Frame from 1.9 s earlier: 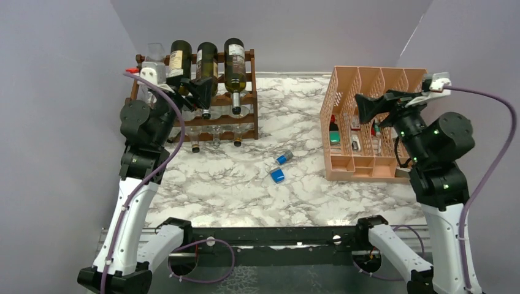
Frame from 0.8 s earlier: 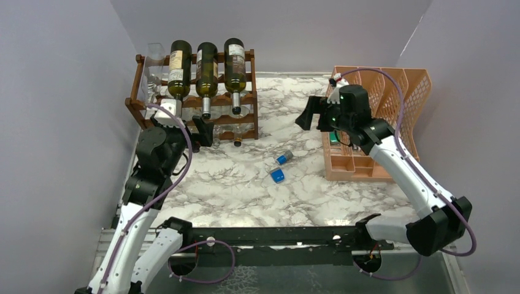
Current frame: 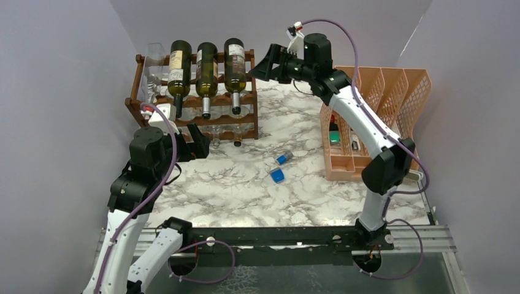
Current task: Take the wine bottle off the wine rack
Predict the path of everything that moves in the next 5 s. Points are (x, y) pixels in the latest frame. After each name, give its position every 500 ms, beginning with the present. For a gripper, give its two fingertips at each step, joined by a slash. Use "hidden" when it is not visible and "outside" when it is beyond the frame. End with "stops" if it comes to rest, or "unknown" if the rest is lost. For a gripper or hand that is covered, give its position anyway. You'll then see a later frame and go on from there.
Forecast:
robot's left gripper: (184, 140)/(210, 138) (185, 141)/(209, 140) (185, 142)/(210, 142) (185, 143)/(210, 141) (204, 98)/(229, 95) (221, 62)/(248, 63) (223, 64)/(248, 65) (223, 68)/(247, 68) stops
robot's right gripper: (249, 74)/(264, 77) (234, 71)/(249, 75) (228, 71)/(243, 77) (226, 68)/(244, 74) (245, 64)/(265, 68) (280, 111)/(302, 108) (297, 127)/(321, 123) (303, 132)/(326, 128) stops

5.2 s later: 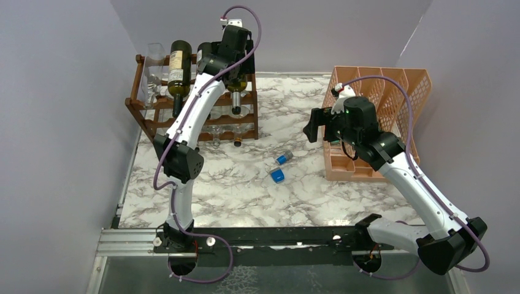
green wine bottle with brown and white label: (236, 70) (237, 71) (240, 79) (245, 95) (248, 104) (249, 107) (249, 108) (250, 109) (259, 119) (269, 129) (280, 138)
robot's left gripper: (225, 67)/(246, 66) (227, 68)/(248, 66) (228, 72)/(249, 67) (242, 94)/(260, 90) (242, 104)/(259, 100) (244, 106)/(260, 101) (244, 106)/(261, 102) (245, 108)/(261, 104) (245, 110)/(264, 104) (239, 105)/(259, 100) (217, 105)/(241, 101)
robot's right gripper: (305, 129)/(329, 124) (300, 133)/(322, 126) (285, 134)/(299, 118) (264, 157)/(264, 121) (239, 167)/(228, 143) (234, 147)/(226, 133) (229, 144)/(223, 135) (227, 146)/(223, 141) (227, 147)/(224, 141) (241, 152)/(239, 144) (255, 148)/(256, 139)

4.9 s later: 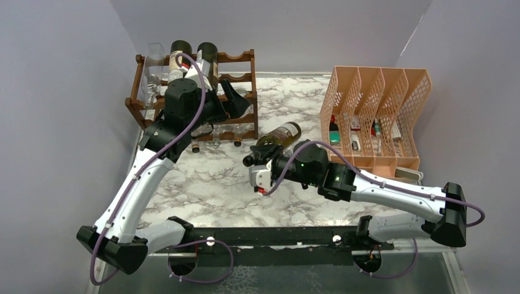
green wine bottle with brown and white label: (275, 141) (293, 132) (299, 113) (299, 108) (301, 108) stops
robot's left gripper: (226, 106)/(248, 102) (202, 110)/(226, 106) (200, 130)/(223, 126) (197, 131)/(220, 127) (195, 132)/(219, 128) (194, 133)/(218, 129) (194, 132)/(218, 128) (193, 124)/(219, 121) (200, 76)/(229, 75) (196, 60)/(223, 61) (197, 64)/(222, 64)
robot's right gripper: (250, 155)/(250, 146) (270, 119)/(275, 111) (286, 90)/(293, 86) (291, 81)/(298, 78) (301, 83)/(308, 81) (301, 83)/(310, 81) (299, 85)/(323, 78) (308, 116)/(331, 104) (310, 130)/(332, 124) (310, 139)/(332, 134) (311, 143)/(332, 134)

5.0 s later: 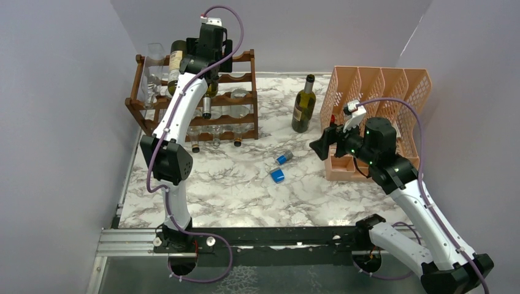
green wine bottle with silver neck: (207, 75) (207, 75) (207, 75) (208, 74) (210, 76) (211, 77) (212, 78) (214, 80) (215, 81) (216, 84) (217, 86)
robot's left gripper: (197, 64)/(222, 64) (197, 66)/(219, 67) (197, 70)/(219, 69) (198, 69)/(219, 69) (200, 67)/(221, 65) (202, 69)/(223, 66) (202, 72)/(223, 69) (201, 71)/(221, 67) (208, 74)/(227, 70) (212, 77)/(230, 74) (212, 79)/(231, 75)
robot's right gripper: (311, 143)/(331, 134) (311, 145)/(331, 136) (311, 145)/(331, 136) (311, 145)/(331, 136) (311, 145)/(331, 136) (310, 145)/(330, 136) (300, 148)/(316, 137) (295, 147)/(308, 134) (254, 151)/(261, 123) (231, 141)/(227, 119) (207, 129)/(202, 114)

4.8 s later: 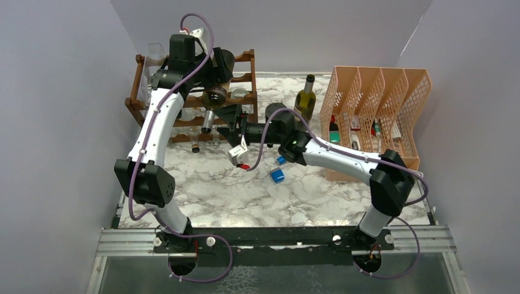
green wine bottle with silver neck: (217, 85) (218, 86) (215, 91) (238, 117) (261, 143) (281, 153) (297, 139) (306, 130) stops
robot's left gripper: (212, 79)/(231, 75) (212, 81)/(230, 77) (210, 85)/(229, 81) (223, 103)/(239, 95) (220, 121)/(237, 115) (207, 117)/(227, 116) (202, 118)/(224, 117) (203, 125)/(223, 123) (201, 128)/(222, 126) stops
robot's right gripper: (216, 131)/(211, 113) (204, 124)/(200, 113) (197, 122)/(196, 117) (208, 147)/(206, 140) (238, 161)/(236, 152) (260, 152)/(263, 144) (287, 115)/(294, 110) (304, 103)/(311, 101) (302, 103)/(309, 101) (301, 104)/(310, 102) (302, 103)/(327, 96)

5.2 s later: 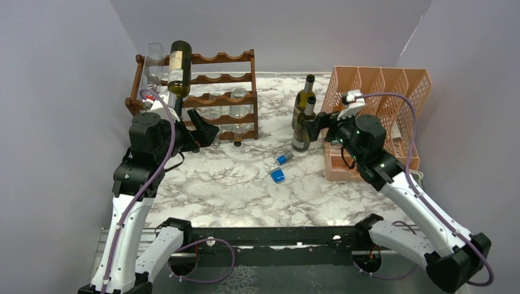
robot's left gripper: (195, 131)/(218, 128) (191, 158)/(214, 153) (165, 113)/(193, 106) (165, 67)/(194, 64) (166, 56)/(194, 54) (167, 64)/(192, 62) (169, 65)/(192, 64) (170, 68)/(194, 66) (171, 68)/(192, 66) (172, 67)/(194, 65) (172, 65)/(194, 62)
robot's right gripper: (305, 121)/(329, 115) (300, 156)/(321, 152) (306, 150)/(327, 146) (304, 148)/(326, 145) (303, 150)/(324, 147) stops

